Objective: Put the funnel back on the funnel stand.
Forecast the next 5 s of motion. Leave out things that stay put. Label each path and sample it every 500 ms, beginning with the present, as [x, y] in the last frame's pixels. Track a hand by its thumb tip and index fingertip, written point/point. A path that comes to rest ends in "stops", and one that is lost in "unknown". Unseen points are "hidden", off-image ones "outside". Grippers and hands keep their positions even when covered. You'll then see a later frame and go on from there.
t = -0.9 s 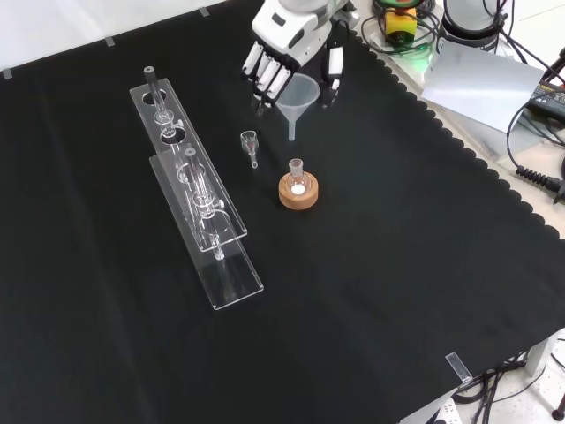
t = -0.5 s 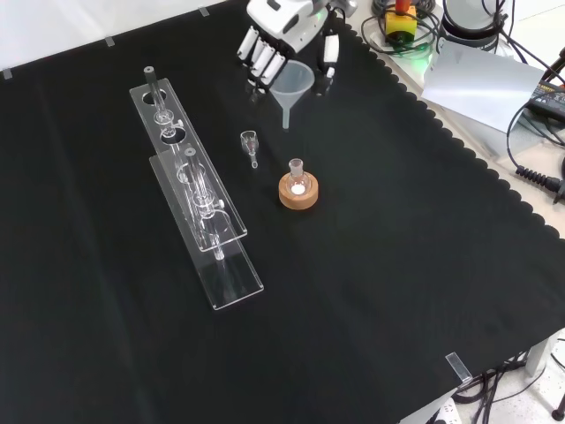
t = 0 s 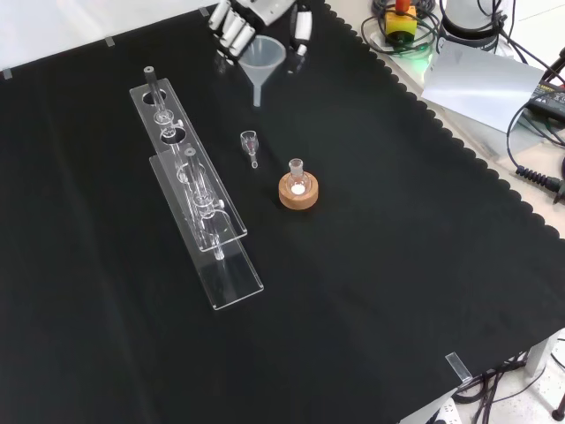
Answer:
translucent plastic funnel: [260, 63] [222, 44] [186, 38] [166, 36] [159, 40] [151, 46] [142, 51] [141, 58] [144, 65] [146, 71] [148, 81]
white five-fingered robot hand: [291, 72]/[222, 72] [252, 54]/[182, 49] [217, 49]/[145, 41] [195, 47]/[124, 38] [188, 51]/[117, 43] [181, 56]/[108, 49] [173, 61]/[100, 54] [171, 68]/[98, 62] [174, 75]/[103, 71] [177, 80]/[107, 79] [179, 84]/[104, 83]

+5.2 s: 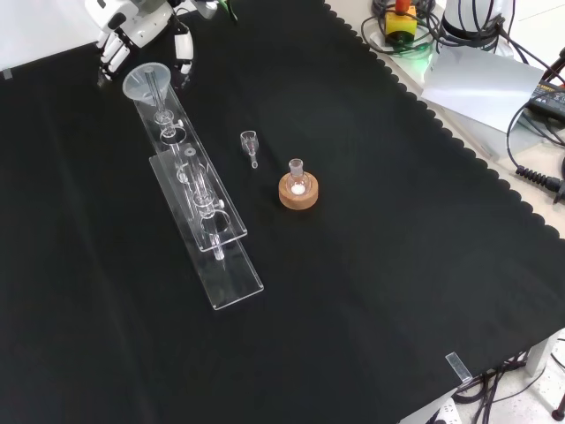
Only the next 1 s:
white five-fingered robot hand: [180, 86]/[102, 85] [187, 81]/[105, 77] [210, 42]/[129, 29]

